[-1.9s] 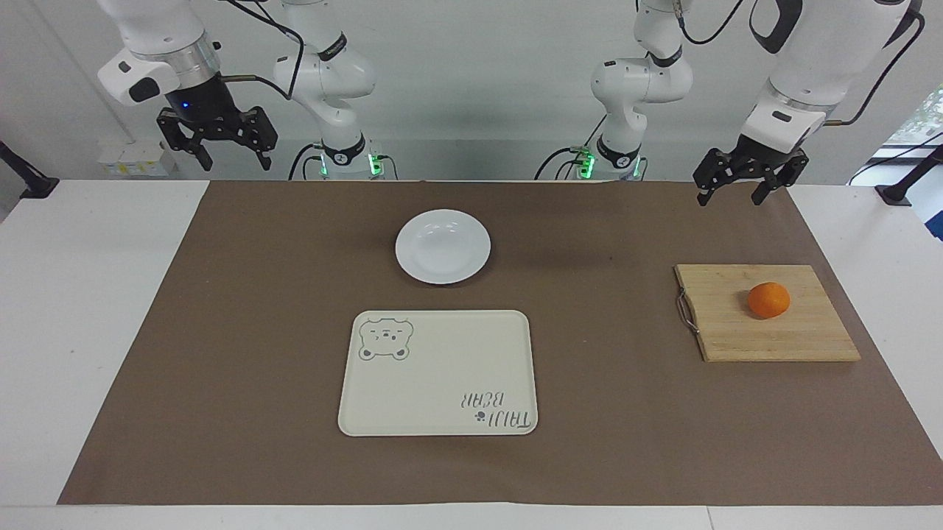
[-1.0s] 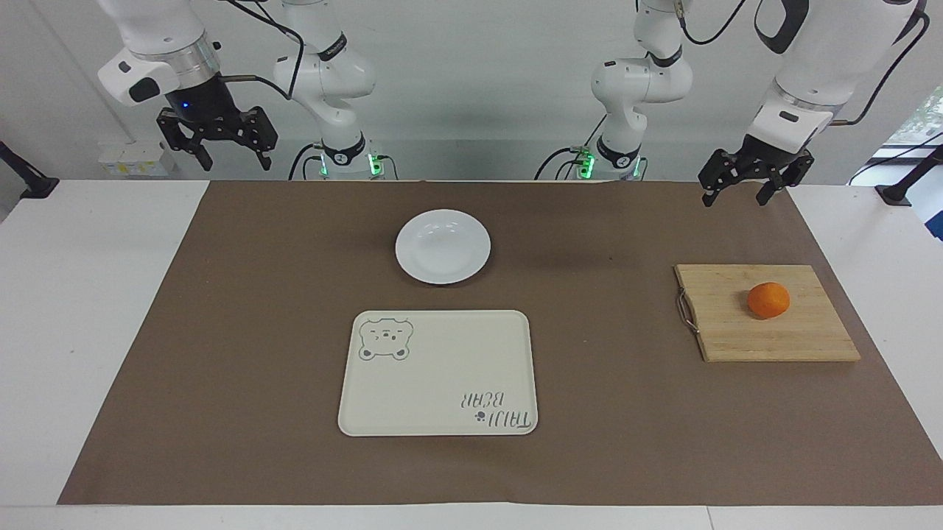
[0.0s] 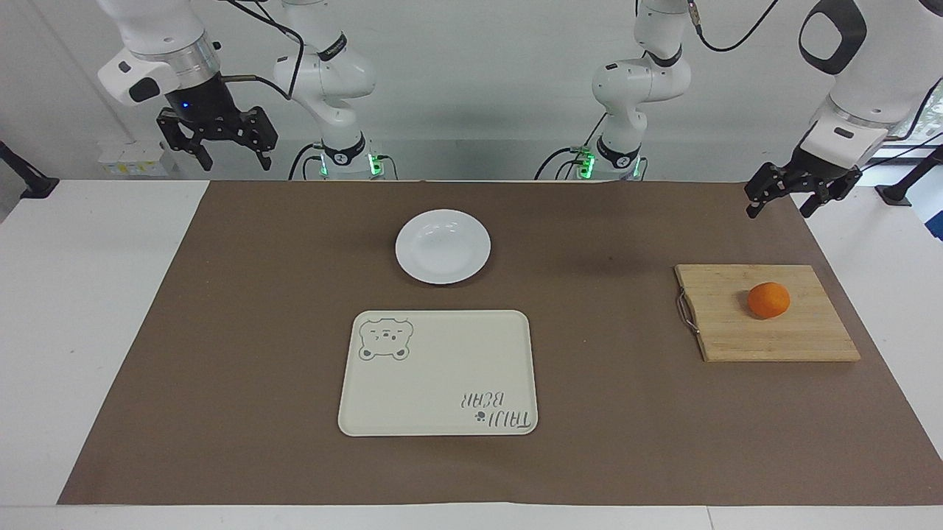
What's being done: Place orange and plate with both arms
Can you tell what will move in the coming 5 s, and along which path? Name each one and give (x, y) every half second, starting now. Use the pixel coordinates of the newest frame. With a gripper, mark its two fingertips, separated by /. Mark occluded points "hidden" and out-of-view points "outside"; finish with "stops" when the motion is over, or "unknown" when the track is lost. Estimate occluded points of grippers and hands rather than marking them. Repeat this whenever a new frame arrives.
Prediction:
orange: (768, 300) (768, 300) (768, 300) (768, 300) (768, 300) (768, 300) (768, 300) (768, 300) (770, 300) (782, 298) (792, 282)
robot's left gripper: (767, 220)/(816, 219) (777, 237)/(826, 240) (778, 256)/(825, 260) (777, 276)/(821, 279) (765, 289)/(808, 292) (764, 292)/(806, 294) (760, 294)/(800, 295) (752, 300)/(790, 298) (748, 301)/(778, 300) (759, 299)/(788, 298) (767, 286)/(800, 287)

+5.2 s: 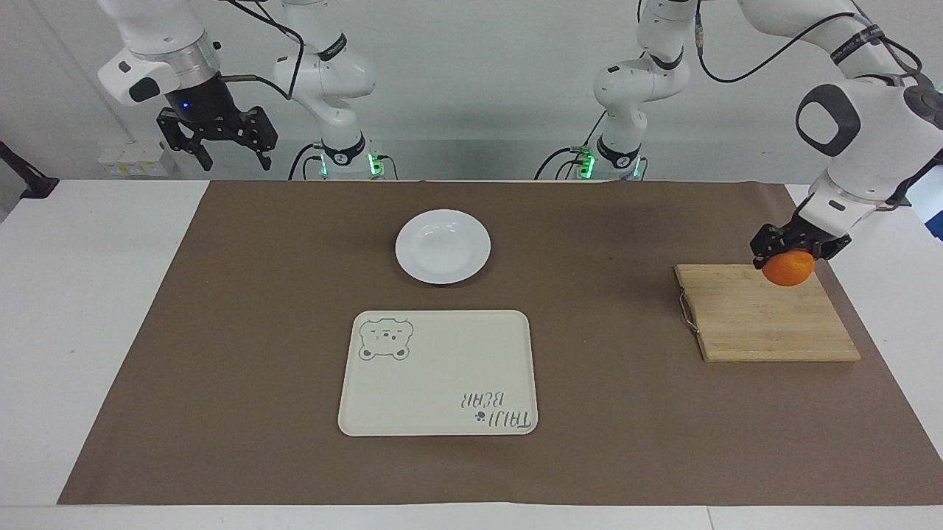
orange: (788, 266) (749, 256) (709, 256) (646, 247) (571, 236) (507, 235) (472, 240) (451, 242) (441, 244) stops
robot's left gripper: (761, 267)/(795, 269) (724, 257)/(759, 257) (675, 257)/(711, 258) (614, 248)/(649, 250) (549, 234)/(583, 235) (486, 239)/(517, 237) (447, 246)/(476, 244) (420, 246)/(447, 244) (422, 249)/(453, 245) (432, 242)/(470, 238) (478, 253)/(520, 249)

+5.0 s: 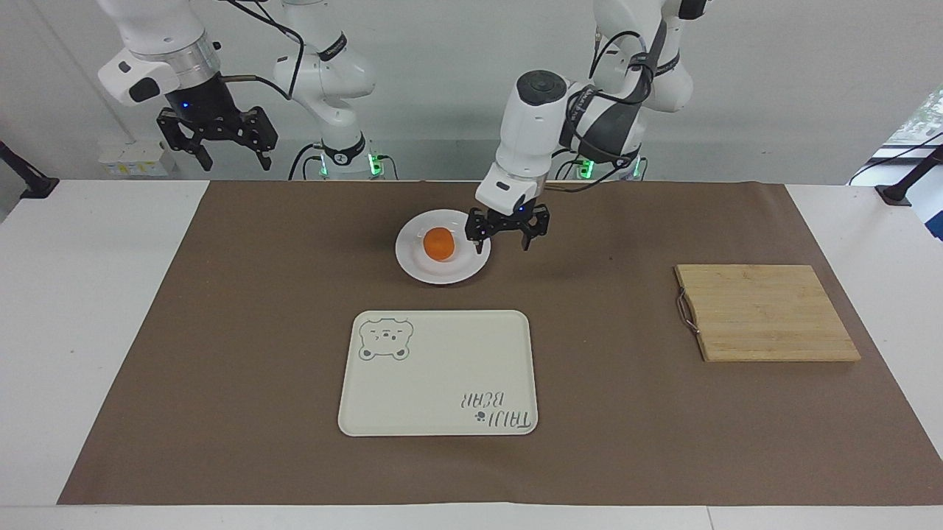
robot's left gripper: (480, 253)/(523, 250) (574, 264)/(622, 265) (676, 254)/(726, 256) (724, 224)/(774, 225) (720, 195)/(770, 195) stops

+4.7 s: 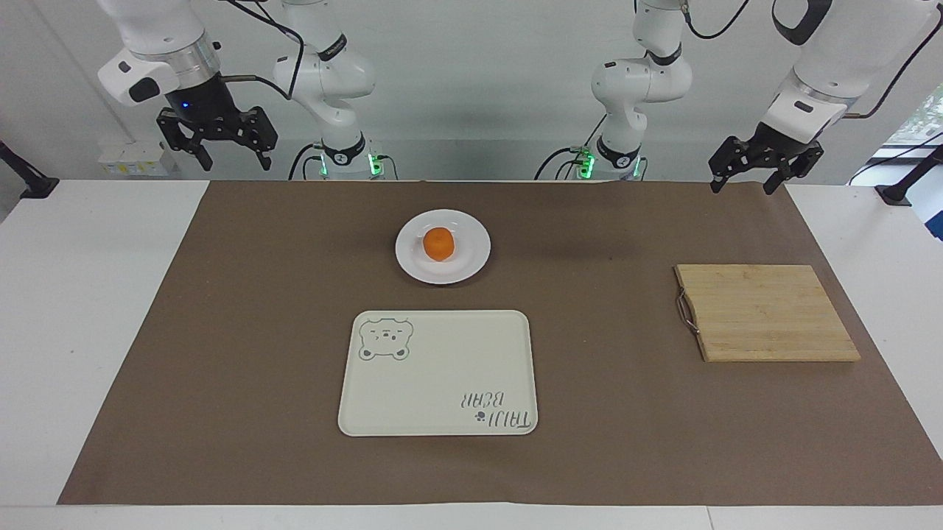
robot's right gripper: (211, 165)/(265, 165) (211, 165)/(265, 165) (211, 165)/(265, 165) (216, 159)/(270, 158) (297, 204)/(341, 194) (349, 242)/(382, 228) (385, 262)/(411, 248) (399, 262)/(422, 248) (409, 258)/(420, 253) stops

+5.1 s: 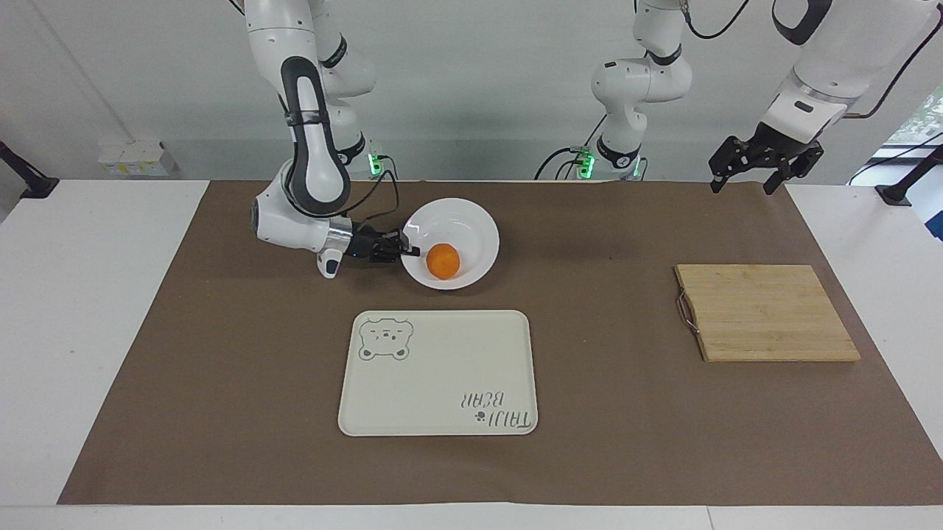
orange: (443, 261) (429, 272) (429, 318) (429, 345) (426, 356) stops
white plate: (449, 243) (445, 258) (449, 314) (449, 338) (443, 353) stops
robot's right gripper: (412, 262)/(414, 260) (409, 292)/(411, 291) (409, 326)/(411, 325) (411, 364)/(414, 363) (400, 364)/(403, 363) (397, 362)/(408, 356) (358, 361)/(394, 346) (307, 339)/(352, 327) (270, 308)/(319, 299) (255, 280)/(307, 272) (246, 231)/(299, 224)

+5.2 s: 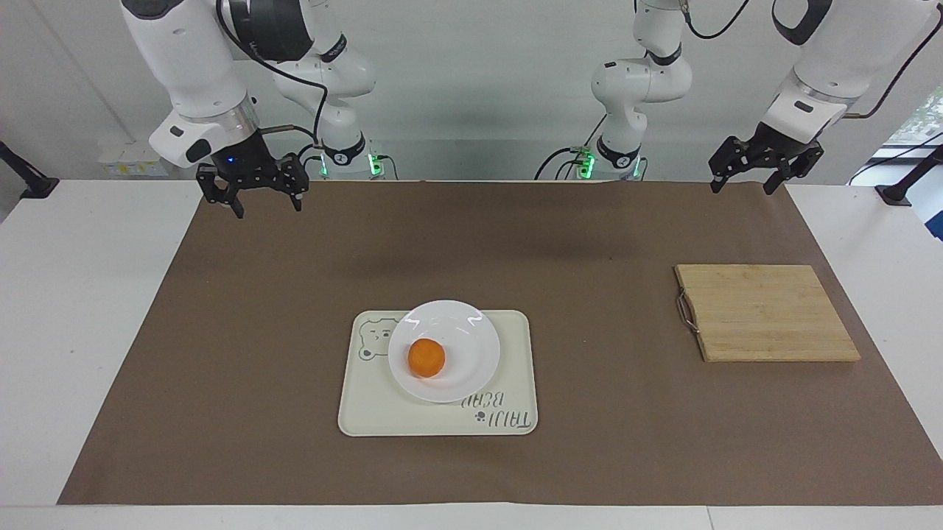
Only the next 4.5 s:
robot's right gripper: (243, 216)/(297, 210) (238, 163)/(292, 159) (241, 157)/(294, 154) (242, 158)/(294, 154) (242, 158)/(294, 154) (242, 158)/(294, 154) (241, 159)/(293, 155) (220, 163)/(274, 162) (212, 164)/(267, 164) (209, 161)/(265, 162)

